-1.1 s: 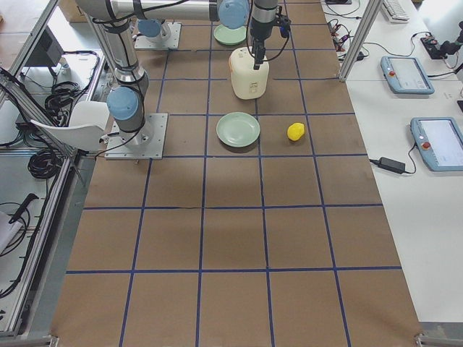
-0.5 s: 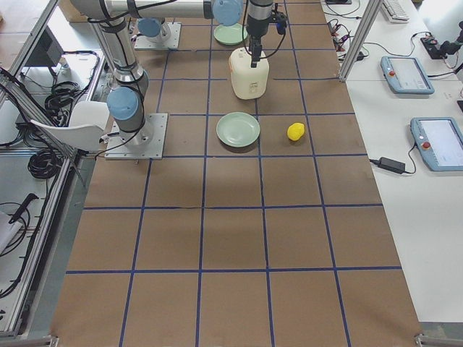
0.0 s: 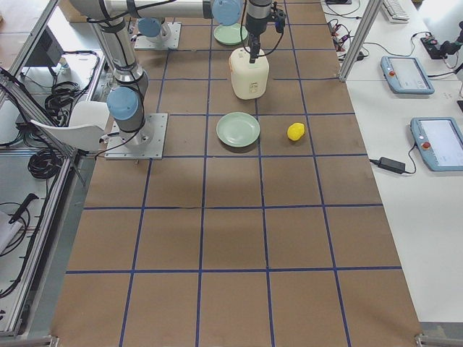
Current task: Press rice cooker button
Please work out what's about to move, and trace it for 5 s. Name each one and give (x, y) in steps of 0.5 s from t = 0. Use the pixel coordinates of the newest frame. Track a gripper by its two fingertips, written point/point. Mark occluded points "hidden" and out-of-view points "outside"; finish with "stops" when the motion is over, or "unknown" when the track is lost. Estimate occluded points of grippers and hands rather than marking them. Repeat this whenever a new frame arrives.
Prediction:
robot's right gripper: (251, 45)/(252, 61) (256, 44)/(258, 57) (256, 59)/(256, 59) (255, 64)/(255, 64) (253, 65)/(253, 66) (254, 66)/(254, 66) (255, 67)/(255, 67) (255, 67)/(255, 68) (255, 67)/(255, 68) (254, 67)/(255, 68) (256, 63)/(256, 64)

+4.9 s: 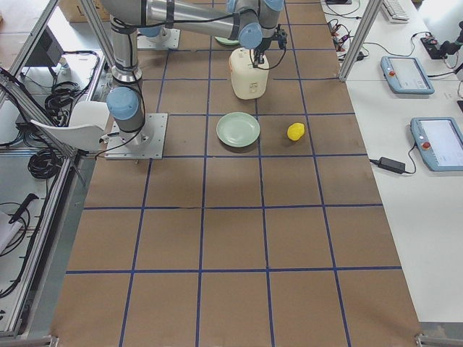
cream rice cooker lid: (249, 59) (247, 43) (246, 38) stops
robot's right gripper: (255, 66)/(255, 66) (262, 43)/(264, 49) (265, 42)/(269, 56) (252, 49)/(255, 64) stops

